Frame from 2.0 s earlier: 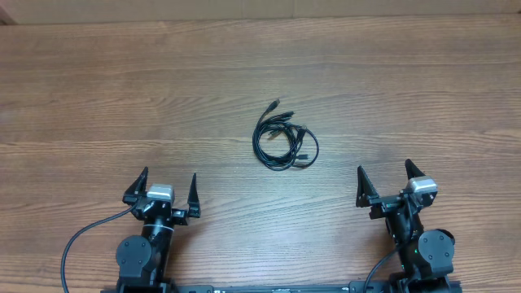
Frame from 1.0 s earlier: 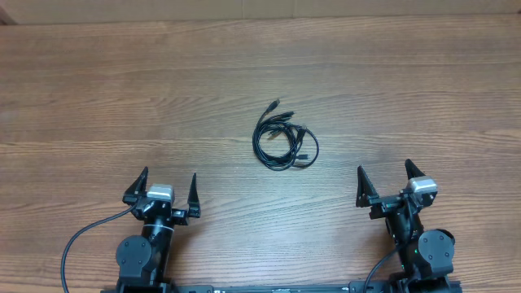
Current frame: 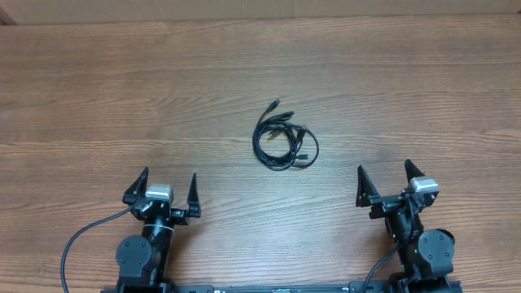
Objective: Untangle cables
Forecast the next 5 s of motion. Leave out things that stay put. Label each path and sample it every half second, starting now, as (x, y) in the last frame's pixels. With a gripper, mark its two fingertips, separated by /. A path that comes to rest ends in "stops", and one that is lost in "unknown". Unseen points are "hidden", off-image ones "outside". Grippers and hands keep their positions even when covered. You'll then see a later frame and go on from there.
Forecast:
thin black cable: (282, 142) (282, 142) (282, 142) (282, 142) (282, 142) (282, 142) (284, 145) (290, 141) (301, 137) (294, 149) (289, 160)
long black cable: (286, 144) (286, 144) (286, 144) (286, 144) (286, 144) (287, 145) (287, 149) (291, 146) (300, 142) (294, 156) (291, 168)
black USB cable: (279, 145) (279, 145) (279, 145) (279, 145) (279, 145) (280, 145) (281, 146) (288, 140) (301, 134) (296, 144) (290, 152)
robot's left gripper: (150, 169)/(194, 174) (150, 177)/(193, 181) (156, 170)/(199, 174) (165, 138)/(204, 136) (219, 133)/(246, 131) (255, 160)/(272, 154) (262, 163)/(262, 163) (265, 126)/(265, 126) (283, 136)/(283, 136) (201, 136)/(201, 136) (215, 131)/(215, 131)
robot's right gripper: (362, 168)/(404, 162) (365, 163)/(406, 161) (364, 158)/(406, 159) (357, 151)/(399, 150) (357, 151)/(399, 150) (358, 151)/(399, 150) (357, 151)/(399, 151) (336, 154)/(368, 152) (317, 144)/(324, 145) (338, 158)/(338, 158) (281, 135)/(281, 135)

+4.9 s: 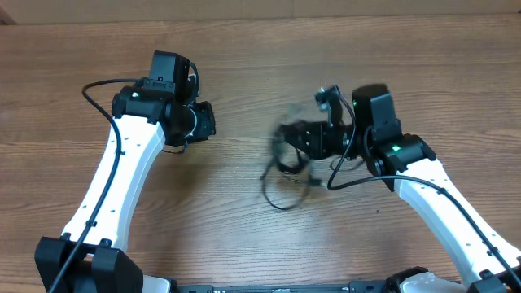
thin black cable: (289, 160) (290, 160) (289, 163) (300, 165) (301, 166) (306, 175) (312, 184) (313, 186) (312, 185) (309, 177) (313, 152)
long black cable: (290, 168) (295, 168) (296, 171) (307, 174) (307, 175) (311, 184) (315, 193) (316, 195) (315, 195) (313, 186) (314, 159)
black USB cable: (291, 151) (285, 154) (285, 158) (293, 164) (295, 164) (303, 171) (311, 178) (313, 180) (312, 179) (308, 172) (310, 147)
robot's left gripper: (209, 131)/(209, 131) (234, 131)/(248, 130) (263, 137)/(277, 136) (281, 142)/(293, 140) (287, 141)/(297, 140) (260, 161)/(268, 160) (275, 167)/(294, 170) (293, 139)/(315, 150) (295, 153)/(307, 160) (287, 162)/(287, 162) (295, 120)/(295, 120)
robot's right gripper: (286, 137)/(286, 137) (285, 136)/(285, 136) (284, 137)/(284, 137) (283, 137)/(283, 137) (280, 138)/(280, 138) (339, 154)/(358, 158) (352, 162)/(381, 170) (368, 139)/(398, 155) (368, 139)/(398, 155) (363, 138)/(399, 156) (330, 136)/(363, 144)

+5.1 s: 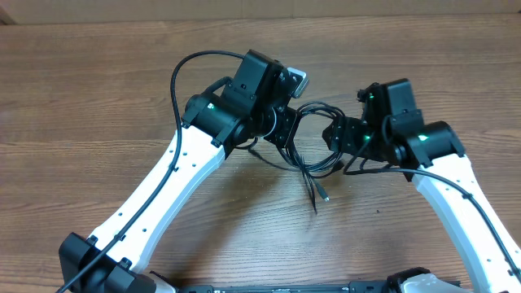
thin black cable: (313, 146) (326, 178) (327, 178) (327, 178) (328, 178) (315, 159) (283, 121) (256, 123) (241, 124) (219, 115) (197, 116)
long black cable: (314, 154) (331, 174) (332, 174) (332, 174) (332, 174) (329, 166) (322, 151) (311, 157) (310, 165) (307, 163) (310, 149)
black USB cable: (310, 142) (322, 166) (323, 166) (323, 166) (324, 166) (318, 157) (301, 140) (284, 150) (280, 155) (279, 152) (290, 139)
robot's left gripper: (295, 124)/(295, 124) (219, 111)/(219, 111) (224, 113)/(236, 114) (290, 128)/(308, 135) (320, 151)/(334, 160) (298, 148)/(298, 148) (274, 71)/(274, 71) (256, 51)/(256, 51) (223, 56)/(223, 56) (161, 45)/(161, 45) (145, 72)/(145, 72)
robot's right gripper: (326, 135)/(353, 141) (366, 147)/(382, 154) (369, 148)/(388, 157) (375, 142)/(401, 157) (374, 146)/(401, 161) (371, 144)/(401, 160) (341, 135)/(369, 144) (319, 132)/(344, 140) (290, 157)/(316, 159) (301, 149)/(308, 149) (322, 137)/(322, 137)

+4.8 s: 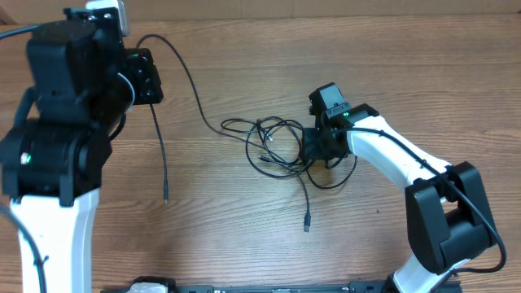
thin black cable: (200, 114) (191, 118) (172, 125) (152, 132) (139, 137) (153, 136) (160, 136) stops
long black cable: (301, 160) (323, 133) (350, 129) (377, 125) (394, 120) (368, 112) (356, 104) (373, 108) (382, 113) stops
black USB cable: (278, 147) (308, 126) (314, 131) (321, 137) (326, 141) stops
robot's left gripper: (145, 58)/(146, 58) (126, 88)/(126, 88) (41, 114)/(41, 114) (16, 130)/(16, 130) (85, 93)/(85, 93) (162, 83)/(176, 79) (189, 88)/(211, 86) (252, 109)/(272, 112) (280, 122)/(300, 126) (291, 125)/(311, 129) (294, 126)/(313, 131)
robot's right gripper: (312, 152)/(312, 152) (355, 82)/(355, 82) (465, 72)/(465, 72) (517, 86)/(517, 86) (485, 68)/(485, 68) (391, 54)/(391, 54) (371, 51)/(371, 51) (419, 65)/(419, 65) (424, 71)/(424, 71) stops

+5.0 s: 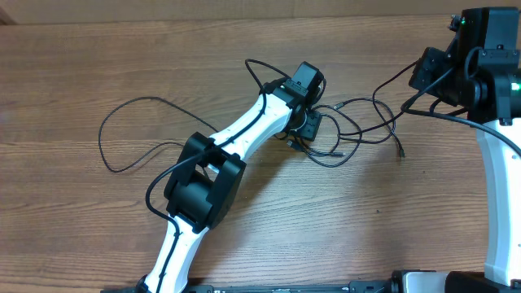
long black cable: (382, 113) (382, 113) (382, 113) (382, 113) (362, 100) (383, 120) (394, 127) (450, 167) (439, 151) (429, 151) (420, 164)
black USB cable: (324, 140) (324, 140) (324, 140) (317, 146) (237, 114) (200, 112) (194, 120) (199, 135) (228, 137) (238, 135) (242, 136)
robot's left gripper: (294, 126)/(313, 131) (291, 125)/(310, 129) (291, 129)/(308, 132) (285, 134)/(286, 134) (197, 100)/(197, 100) (159, 103)/(159, 103) (152, 113)/(152, 113) (154, 114)/(154, 114) (209, 108)/(209, 108) (219, 107)/(219, 106) (217, 105)/(217, 105)
robot's right gripper: (424, 73)/(424, 73) (424, 74)/(424, 74) (424, 74)/(424, 74) (424, 74)/(424, 74) (453, 83)/(453, 83) outside outside outside (512, 76)/(512, 76) (504, 91)/(518, 104) (441, 111)/(470, 133)

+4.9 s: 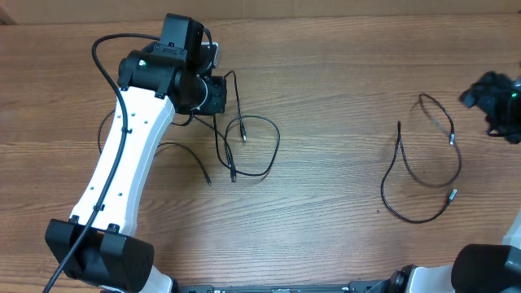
long black cable: (421, 164) (419, 166) (418, 167) (436, 147) (457, 124) (467, 116) (457, 147) stops
black USB cable: (243, 135) (242, 137) (241, 138) (241, 139) (241, 141) (241, 141) (241, 141) (290, 137) (304, 134) stops
robot's left gripper: (217, 104)/(217, 104) (217, 105)/(217, 105) (217, 105)/(217, 105) (217, 105)/(217, 105) (217, 107)/(217, 107) (217, 107)/(217, 107) (218, 106)/(218, 106) (267, 94)/(269, 94) (208, 112)/(217, 113) (153, 138)/(164, 136) (143, 139)/(155, 135)
robot's right gripper: (458, 100)/(487, 123) (413, 143)/(441, 163) (407, 148)/(424, 162) (405, 151)/(405, 151) (483, 78)/(483, 78) (485, 86)/(502, 100) (460, 91)/(481, 109) (375, 100)/(404, 110) (336, 112)/(367, 114) (312, 134)/(343, 135) (307, 156)/(335, 168)

